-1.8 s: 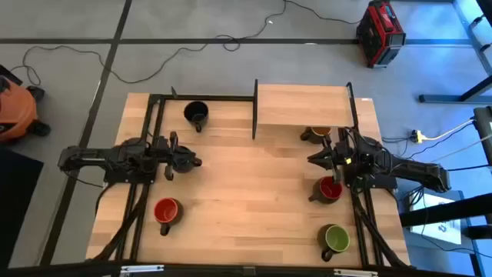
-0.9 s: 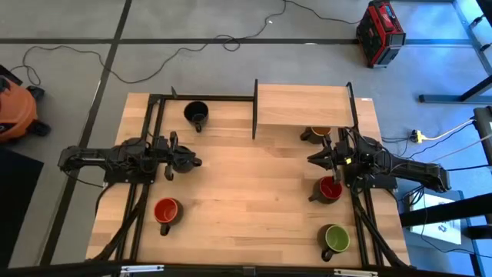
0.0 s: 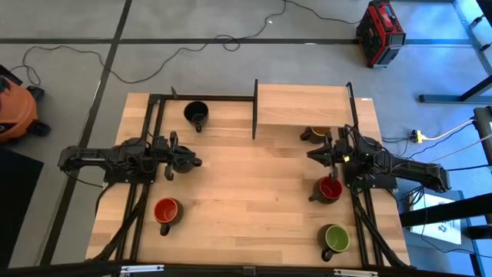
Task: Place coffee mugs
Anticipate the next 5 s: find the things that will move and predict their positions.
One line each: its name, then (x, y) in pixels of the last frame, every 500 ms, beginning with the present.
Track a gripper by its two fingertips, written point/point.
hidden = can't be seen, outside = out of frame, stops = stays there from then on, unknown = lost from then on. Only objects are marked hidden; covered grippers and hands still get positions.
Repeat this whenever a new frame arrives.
robot's left gripper: (196, 155)/(196, 156) (195, 151)/(195, 151) (188, 134)/(188, 134) (180, 125)/(180, 125) (188, 122)/(188, 123) (206, 129)/(206, 129) (213, 125)/(213, 125) (219, 129)/(219, 129) (219, 129)/(219, 130) (220, 132)/(220, 133) (220, 133)/(220, 134)
robot's right gripper: (307, 156)/(307, 154) (307, 148)/(307, 147) (314, 143)/(313, 142) (319, 130)/(319, 130) (307, 126)/(307, 126) (303, 128)/(303, 126) (310, 122)/(311, 120) (312, 142)/(317, 134) (316, 167)/(318, 161) (316, 153)/(319, 144) (317, 145)/(321, 136)

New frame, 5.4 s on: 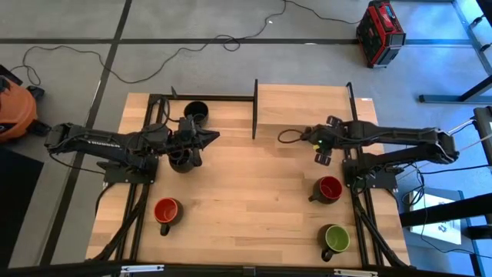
black mug with yellow interior: (317, 132) (317, 132) (317, 133) (315, 134) (311, 137) (306, 141) (297, 156) (289, 169) stops
robot's right gripper: (317, 145)/(320, 137) (318, 140)/(321, 132) (316, 145)/(318, 136) (316, 144)/(317, 141) (315, 147)/(315, 146) (309, 152)/(309, 151) (304, 168)/(304, 168) (297, 182)/(297, 182) (294, 181)/(293, 180) (295, 177)/(294, 171) (285, 188)/(291, 182)

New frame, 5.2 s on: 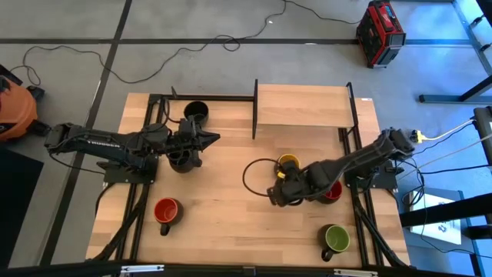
black mug with yellow interior: (288, 168) (288, 168) (288, 167) (289, 165) (290, 164) (302, 174) (303, 172) (282, 173) (279, 180) (281, 188) (282, 191)
robot's left gripper: (220, 136)/(220, 137) (221, 140)/(221, 141) (221, 141)/(221, 142) (221, 141)/(221, 141) (221, 141)/(221, 141) (221, 141)/(221, 141) (221, 141)/(221, 141) (221, 142)/(221, 143) (233, 161)/(233, 162) (259, 177)/(258, 184) (270, 187)/(270, 193)
robot's right gripper: (279, 190)/(287, 187) (274, 184)/(282, 185) (273, 179)/(281, 180) (285, 182)/(289, 182) (287, 180)/(290, 180) (294, 172)/(295, 172) (290, 174)/(290, 174) (270, 191)/(276, 186) (284, 194)/(293, 183) (294, 205)/(301, 192) (299, 210)/(305, 197)

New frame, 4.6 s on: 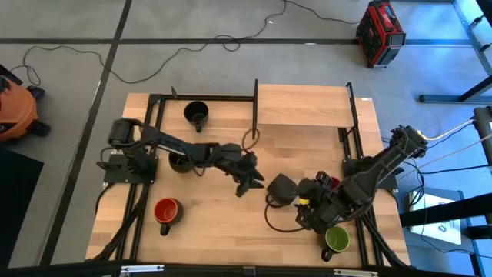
black mug with yellow interior: (281, 190) (283, 191) (284, 192) (279, 190) (250, 174) (230, 175) (230, 175) (234, 176) stops
robot's left gripper: (265, 182)/(264, 188) (270, 185)/(271, 191) (276, 192)/(276, 198) (276, 199)/(275, 200) (248, 182)/(249, 182) (233, 185)/(234, 186) (235, 185)/(236, 187) (235, 180)/(237, 185) (215, 166)/(215, 172) (212, 163)/(213, 168) (222, 165)/(222, 170)
robot's right gripper: (295, 205)/(302, 192) (300, 211)/(306, 197) (300, 210)/(306, 196) (299, 208)/(305, 194) (298, 207)/(305, 193) (298, 206)/(304, 192) (299, 206)/(306, 192) (299, 206)/(305, 192) (278, 205)/(285, 191) (247, 194)/(256, 183) (244, 180)/(253, 170)

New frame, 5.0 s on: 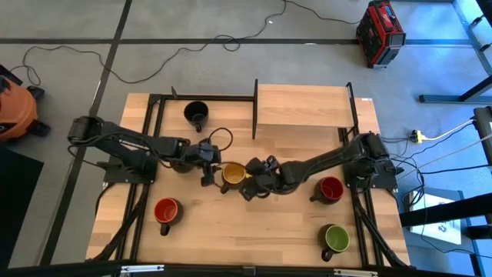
black mug with yellow interior: (234, 177) (235, 177) (236, 176) (236, 176) (235, 175) (234, 174) (236, 172) (250, 161) (280, 138) (304, 120) (327, 102)
robot's left gripper: (221, 164)/(222, 170) (222, 174)/(222, 179) (216, 173)/(216, 178) (215, 170)/(215, 176) (215, 170)/(215, 176) (215, 170)/(215, 176) (215, 170)/(215, 176) (211, 163)/(210, 169) (209, 162)/(209, 168) (213, 156)/(213, 162) (215, 148)/(216, 154)
robot's right gripper: (244, 180)/(253, 170) (249, 171)/(258, 162) (245, 193)/(254, 182) (239, 196)/(249, 187) (236, 193)/(246, 186) (240, 188)/(243, 186) (241, 188)/(243, 187) (254, 176)/(256, 174) (288, 149)/(291, 148) (317, 127)/(320, 126) (338, 109)/(340, 110)

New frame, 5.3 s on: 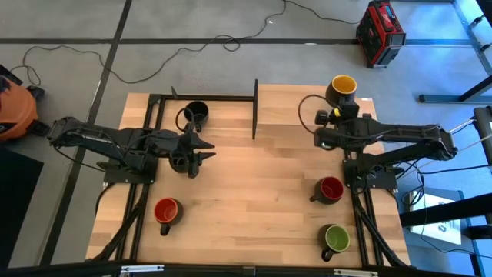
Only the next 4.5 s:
robot's right gripper: (336, 104)/(339, 104) (332, 103)/(335, 103) (337, 99)/(340, 99) (335, 98)/(338, 98) (334, 99)/(340, 100) (337, 98)/(345, 98) (339, 96)/(352, 97) (340, 97)/(352, 97) (340, 90)/(353, 90) (315, 107)/(325, 102)

